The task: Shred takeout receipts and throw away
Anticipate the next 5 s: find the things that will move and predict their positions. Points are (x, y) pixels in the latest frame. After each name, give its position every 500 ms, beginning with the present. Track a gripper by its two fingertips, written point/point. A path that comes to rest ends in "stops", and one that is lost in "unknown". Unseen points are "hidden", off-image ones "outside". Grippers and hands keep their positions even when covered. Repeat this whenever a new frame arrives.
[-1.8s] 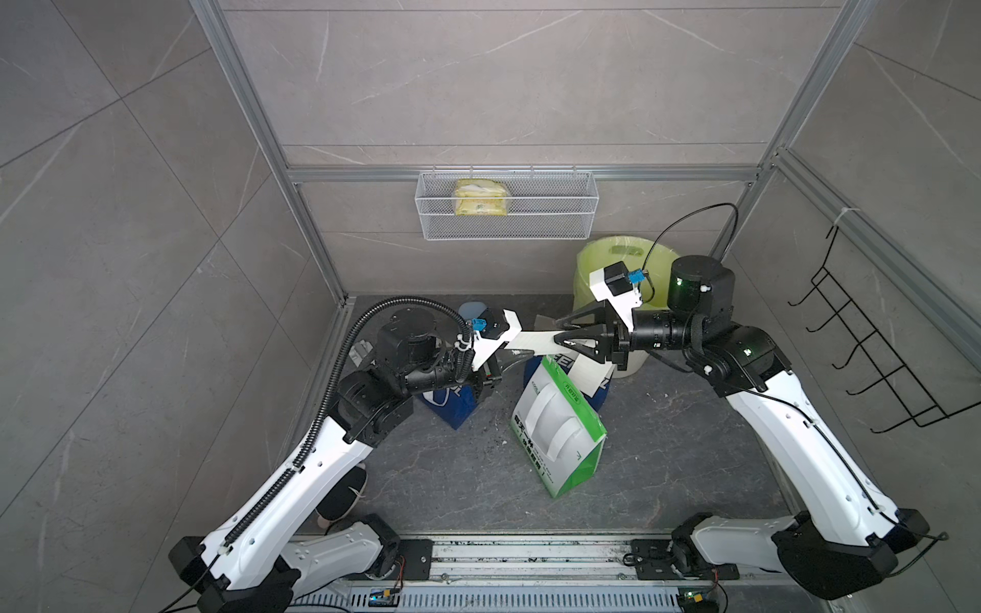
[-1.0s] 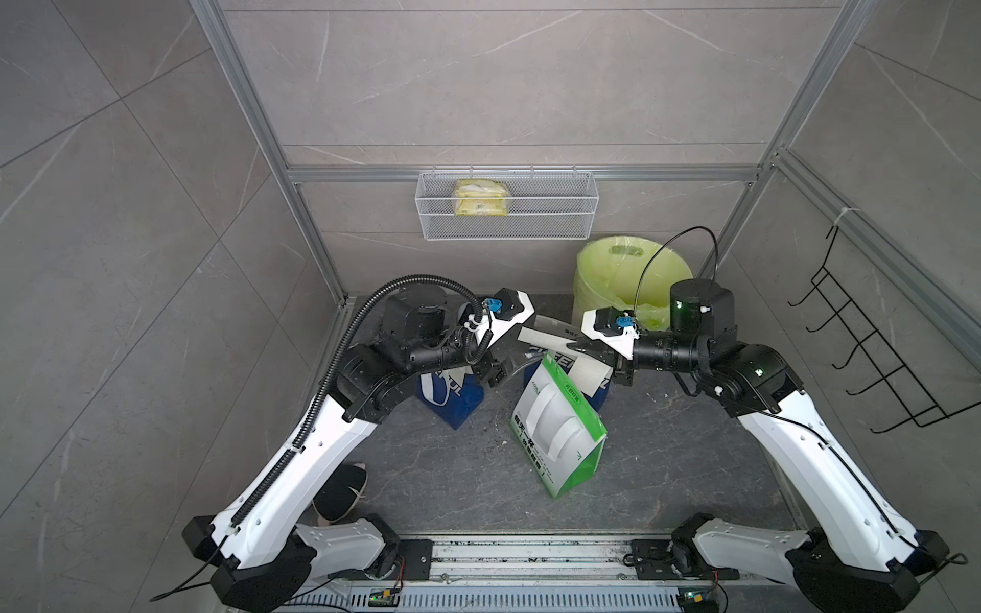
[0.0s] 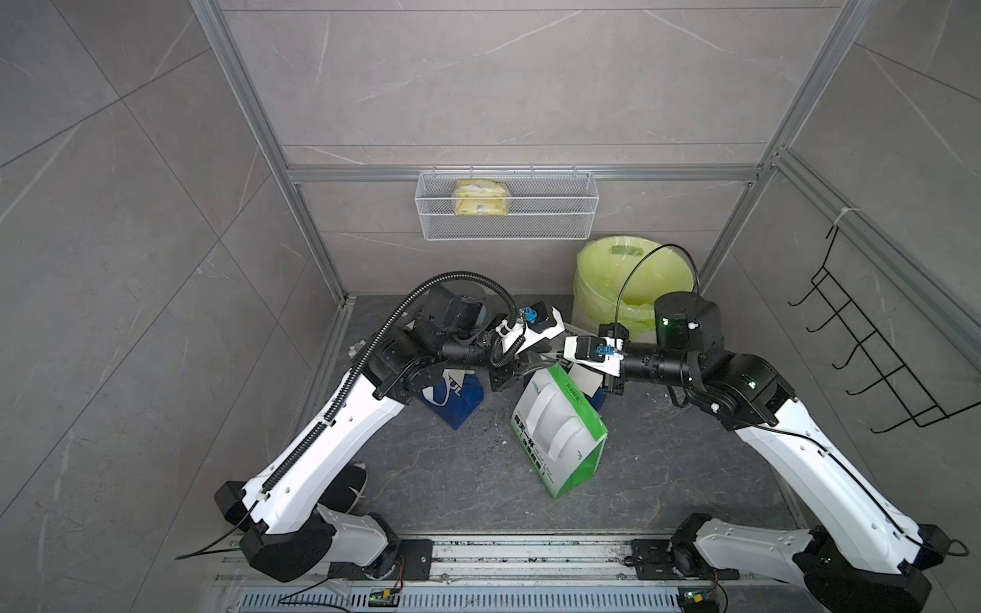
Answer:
white paper receipt: (544, 359) (543, 362) (535, 354) (536, 334) (538, 314) stops
robot's left gripper: (550, 351)/(553, 364) (550, 359)/(550, 359) (534, 324)/(534, 325) (507, 287)/(508, 288) (508, 268)/(508, 268) (520, 269)/(520, 269) stops
robot's right gripper: (558, 355)/(558, 354) (556, 358)/(556, 357) (568, 370)/(569, 369) (571, 366)/(571, 365) (555, 307)/(556, 307) (548, 307)/(549, 307) (555, 305)/(556, 305) (549, 304)/(550, 304) (546, 300)/(547, 300) (551, 299)/(552, 299) (551, 306)/(552, 306)

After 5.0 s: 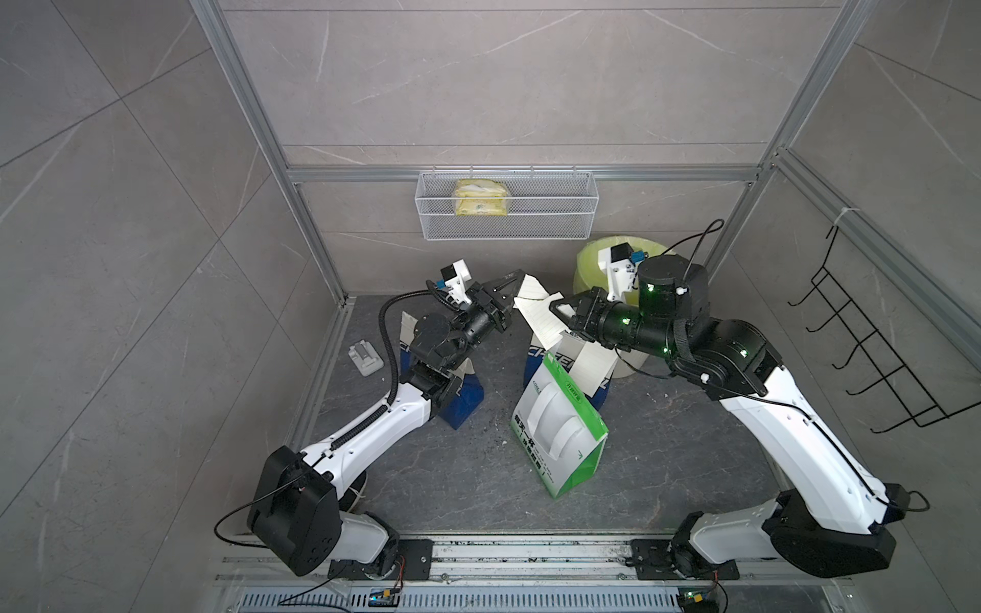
robot's left gripper: (523, 273)/(523, 272) (523, 273)/(523, 272) (525, 274)/(525, 273) (527, 275)/(527, 274) (530, 274)/(530, 274) (530, 273)/(530, 273) (540, 268)/(540, 268) (545, 268)/(545, 268) (551, 264)/(551, 264) stops
robot's right gripper: (551, 306)/(552, 306) (559, 305)/(559, 305) (550, 305)/(551, 306) (545, 295)/(546, 295) (537, 300)/(537, 300) (572, 301)/(573, 301) (549, 285)/(550, 285) (548, 282)/(553, 284) stops

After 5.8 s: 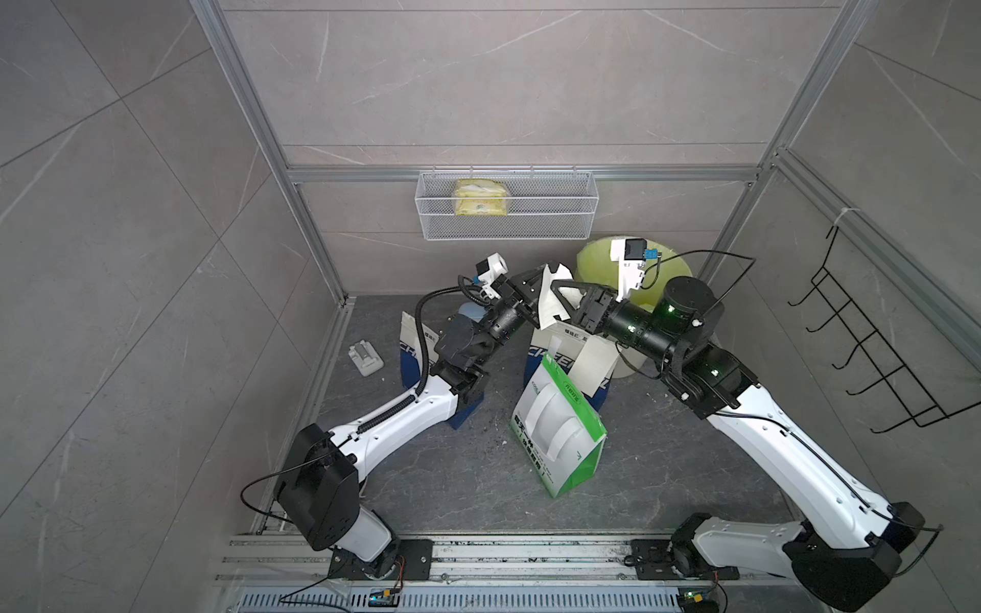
white paper receipt: (556, 296) (558, 299) (559, 315) (558, 331) (561, 339) (566, 340) (568, 340) (566, 332) (556, 310) (550, 293) (582, 276)
robot's left gripper: (560, 264)/(559, 263) (559, 268)/(557, 265) (508, 277)/(530, 302) (549, 327)/(555, 356) (560, 337)/(561, 348) (564, 339)/(565, 347) (568, 341)/(568, 342) (583, 334)/(583, 334) (587, 327)/(587, 328) (548, 277)/(549, 277) (593, 268)/(593, 268)
robot's right gripper: (552, 284)/(560, 285) (558, 289)/(558, 289) (572, 314)/(573, 313) (569, 336)/(570, 335) (571, 344)/(572, 343) (574, 344)/(574, 343) (574, 344)/(574, 343) (586, 342)/(587, 341) (591, 337)/(591, 336) (606, 356)/(607, 355) (639, 276)/(639, 276)

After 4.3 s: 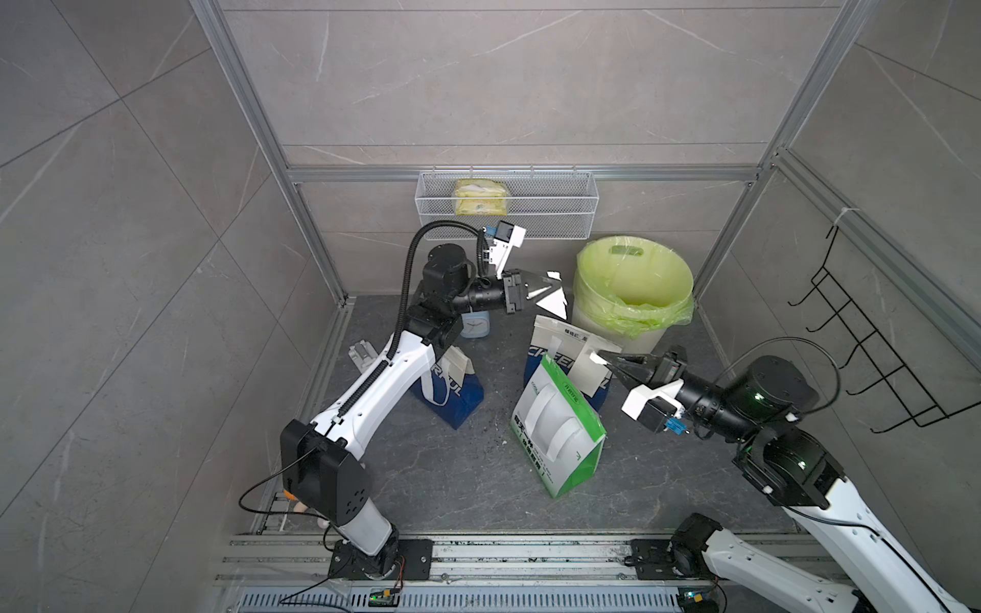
white paper receipt: (550, 297) (560, 284) (604, 268) hidden hidden hidden hidden hidden hidden (588, 255) (594, 246)
robot's left gripper: (562, 287)/(562, 287) (562, 279)/(562, 279) (613, 254)/(613, 254) (612, 261)/(632, 262) (605, 256)/(635, 259) (625, 264)/(656, 283) (614, 269)/(645, 292) (602, 285)/(633, 304) (596, 261)/(629, 265) (578, 270)/(599, 261) (596, 249)/(611, 242)
robot's right gripper: (597, 354)/(597, 353) (616, 310)/(617, 310) (673, 259)/(673, 259) (654, 264)/(678, 271) (662, 259)/(690, 268) (667, 272)/(694, 279) (680, 278)/(707, 286) (681, 284)/(707, 292) (677, 289)/(702, 295) (645, 323)/(663, 327) (646, 284)/(658, 297)

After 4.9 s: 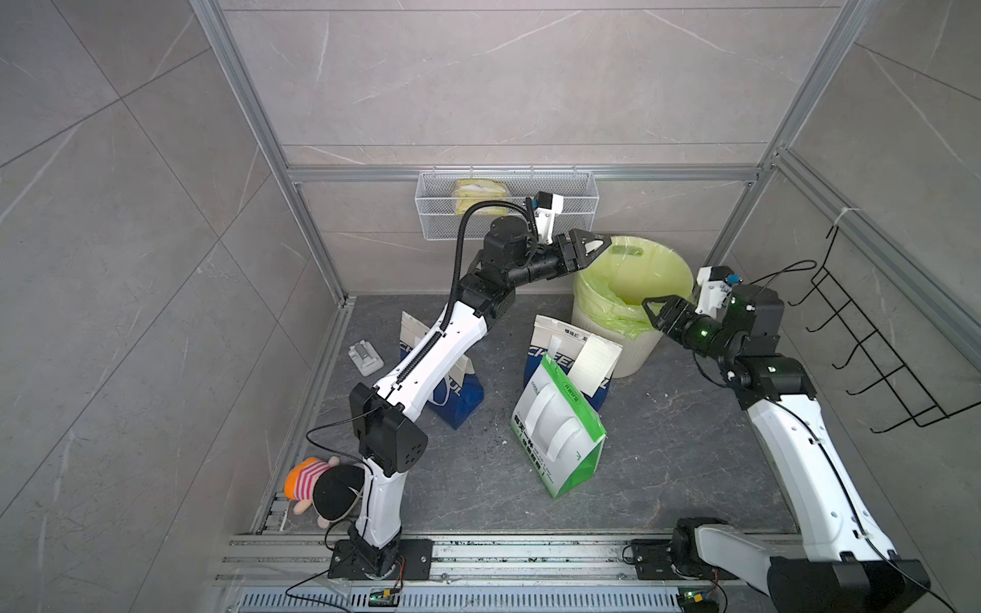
robot's left gripper: (594, 248)/(610, 241) (604, 251)/(618, 242) (610, 258)/(623, 248) (612, 256)/(625, 245) (585, 278)/(606, 273) (540, 280)/(569, 289) (528, 304)/(553, 317) (528, 313)/(551, 330) (556, 318)/(570, 348) (560, 319)/(570, 348) (566, 308)/(575, 340)
robot's right gripper: (644, 302)/(660, 312) (645, 240)/(647, 256) (626, 233)/(627, 248) (618, 244)/(618, 246) (637, 238)/(642, 242) (642, 270)/(666, 276) (657, 292)/(688, 291) (683, 300)/(717, 302) (669, 317)/(699, 319) (658, 335)/(685, 336) (656, 339)/(683, 341)

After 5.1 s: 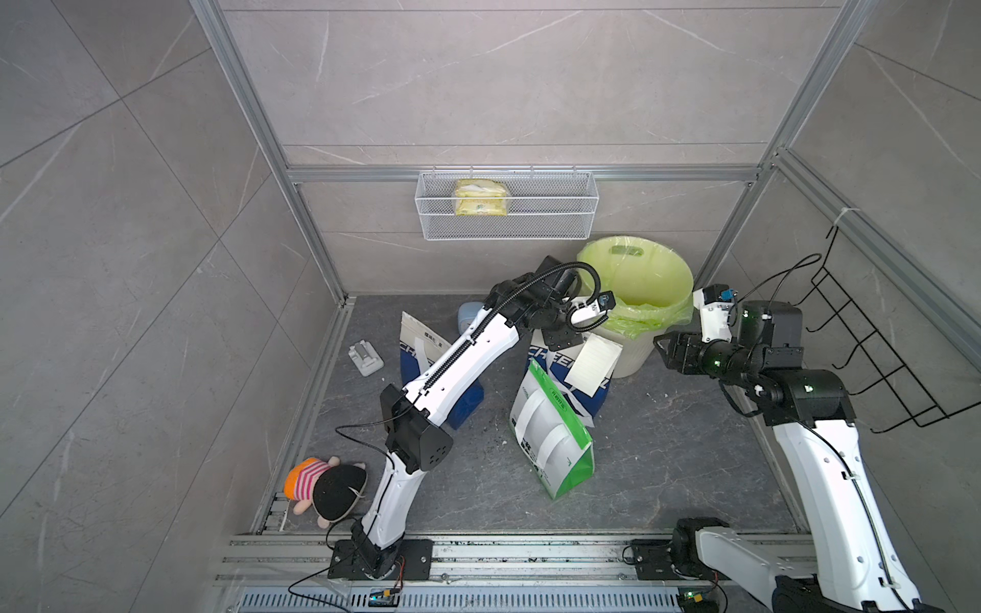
blue and white takeout bag with receipt: (570, 371) (570, 369) (570, 365) (530, 331) (523, 316) (525, 308) (525, 310) stops
robot's left gripper: (568, 307)/(577, 340) (564, 326)/(567, 340) (560, 331)/(560, 332) (513, 309)/(513, 310) (501, 295)/(502, 296) (505, 296)/(506, 296) (503, 297)/(504, 298) stops
robot's right gripper: (655, 340)/(682, 341) (653, 340)/(680, 341) (650, 341)/(675, 343) (636, 338)/(656, 345) (589, 311)/(606, 321) (545, 306)/(561, 317) (546, 301)/(560, 310) (554, 308)/(568, 314) (550, 306)/(565, 313) (550, 303)/(564, 311) (548, 304)/(554, 307)

